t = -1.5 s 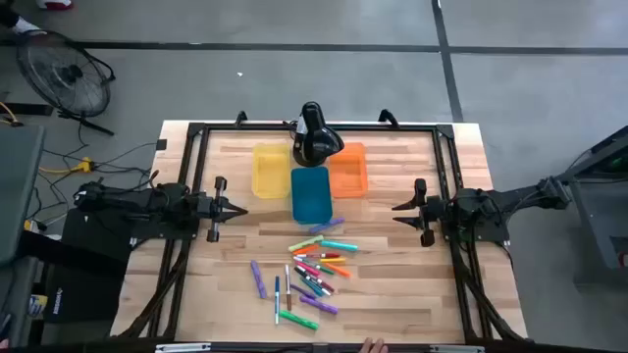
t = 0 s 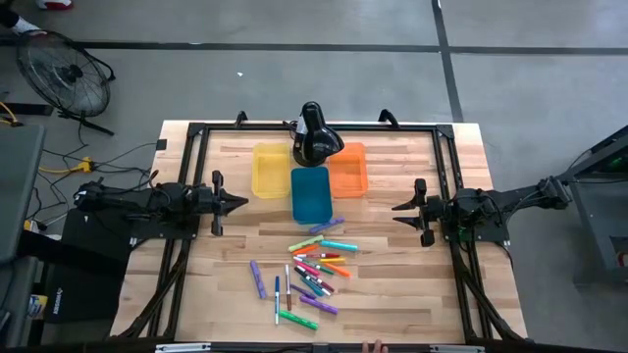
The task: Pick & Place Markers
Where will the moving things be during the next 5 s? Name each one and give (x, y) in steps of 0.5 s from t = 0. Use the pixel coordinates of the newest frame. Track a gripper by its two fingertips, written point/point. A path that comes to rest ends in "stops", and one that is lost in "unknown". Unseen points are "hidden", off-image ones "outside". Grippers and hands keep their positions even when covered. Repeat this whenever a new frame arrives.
robot's right gripper: (391, 218)/(390, 211) (391, 218)/(390, 211) (391, 213)/(390, 205) (392, 210)/(392, 203) (391, 209)/(390, 202) (388, 202)/(389, 196) (376, 206)/(378, 199) (362, 216)/(362, 209) (361, 219)/(361, 212) (360, 223)/(360, 210) (358, 219)/(355, 206)

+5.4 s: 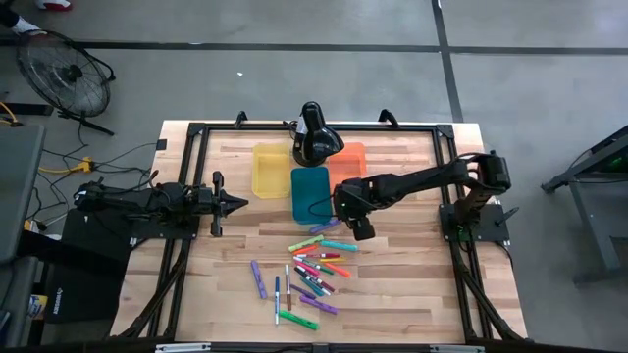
lavender marker: (326, 225) (326, 225) (326, 225) (326, 225) (326, 226) (327, 225) (338, 227) (350, 217) (358, 186) (360, 169) (356, 172)
robot's right gripper: (350, 223)/(347, 210) (345, 224)/(342, 212) (341, 226)/(339, 214) (341, 230)/(339, 218) (341, 229)/(340, 220) (342, 228)/(341, 224) (356, 235)/(355, 231) (363, 226)/(364, 222) (366, 198)/(369, 195) (363, 175)/(367, 173) (356, 175)/(360, 173)

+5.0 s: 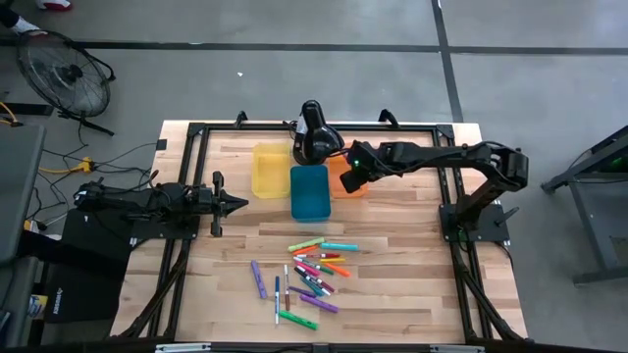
turquoise marker: (339, 246) (339, 246) (339, 246) (339, 246) (339, 246) (339, 246) (339, 246) (339, 245) (341, 243) (355, 239) (365, 221)
robot's right gripper: (356, 175)/(360, 173) (353, 182)/(359, 178) (353, 195)/(357, 190) (352, 218)/(355, 211) (355, 242)/(356, 234) (350, 254)/(351, 242) (351, 254)/(351, 243) (352, 246)/(352, 242) (355, 247)/(355, 243) (369, 244)/(369, 240) (381, 233)/(382, 229)

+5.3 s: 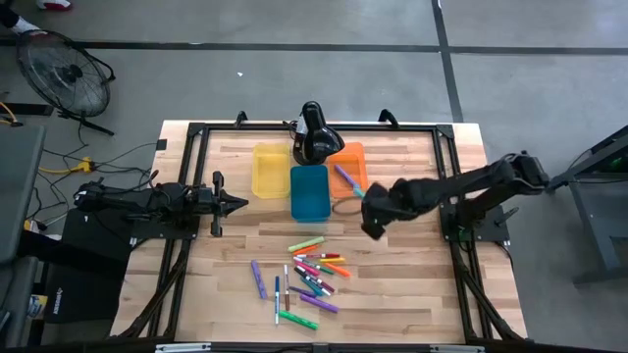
turquoise marker: (368, 197) (365, 169) (362, 159) (352, 163) (353, 168) stops
robot's left gripper: (248, 202)/(248, 202) (248, 202)/(248, 202) (248, 203)/(248, 203) (248, 203)/(248, 203) (248, 203)/(248, 203) (248, 203)/(248, 203) (248, 202)/(248, 202) (251, 213)/(251, 213) (253, 232)/(253, 233) (255, 244)/(247, 255) (259, 256)/(250, 265)
robot's right gripper: (377, 210)/(380, 206) (374, 181)/(377, 178) (368, 171)/(370, 170) (354, 175)/(357, 173) (352, 173)/(355, 171) (351, 173)/(356, 170) (376, 165)/(379, 162) (387, 178)/(390, 174) (384, 187)/(386, 183) stops

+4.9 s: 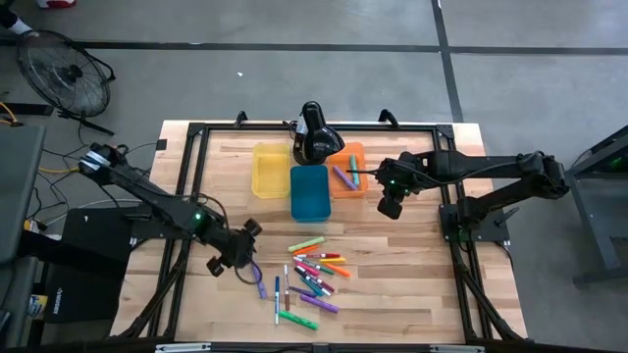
lavender marker: (258, 279) (258, 279) (258, 279) (258, 279) (262, 267) (282, 243) (301, 219) (312, 206) stops
robot's left gripper: (257, 252)/(248, 261) (259, 264)/(249, 270) (262, 275)/(251, 281) (257, 276)/(254, 278) (265, 258)/(263, 260) (291, 227)/(289, 229) (308, 211)/(306, 212) (318, 197)/(316, 197) stops
robot's right gripper: (383, 192)/(385, 187) (383, 192)/(385, 187) (382, 192)/(384, 187) (381, 191)/(384, 187) (380, 192)/(382, 187) (360, 200)/(362, 195) (342, 219)/(343, 213) (332, 222)/(332, 211) (326, 224)/(325, 214) (325, 219)/(325, 209) (326, 217)/(325, 208)

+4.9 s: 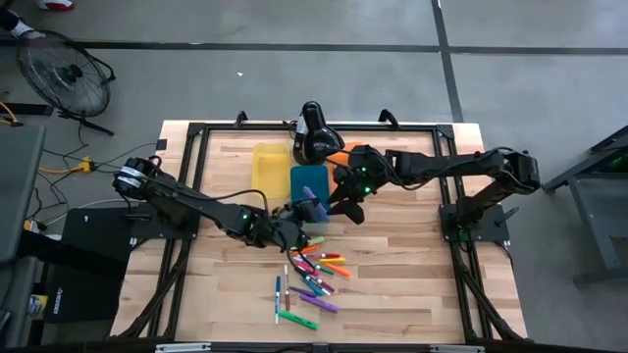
lavender marker: (316, 204) (316, 201) (315, 201) (316, 201) (326, 190) (343, 173) (356, 160) (353, 167) (349, 174) stops
robot's left gripper: (318, 198)/(316, 199) (318, 195)/(316, 196) (318, 195)/(316, 196) (320, 195)/(313, 197) (303, 172)/(297, 178) (276, 165)/(275, 174) (265, 162)/(267, 172) (264, 163)/(266, 173) (261, 163)/(264, 174) (260, 164)/(263, 175) (252, 164)/(256, 175)
robot's right gripper: (325, 215)/(325, 205) (317, 223)/(316, 213) (317, 218)/(316, 212) (318, 214)/(318, 211) (329, 213)/(329, 210) (354, 189)/(356, 186) (353, 168)/(356, 167) (345, 170)/(349, 170) (346, 170)/(350, 169) (345, 174)/(353, 170) (358, 167)/(365, 162)

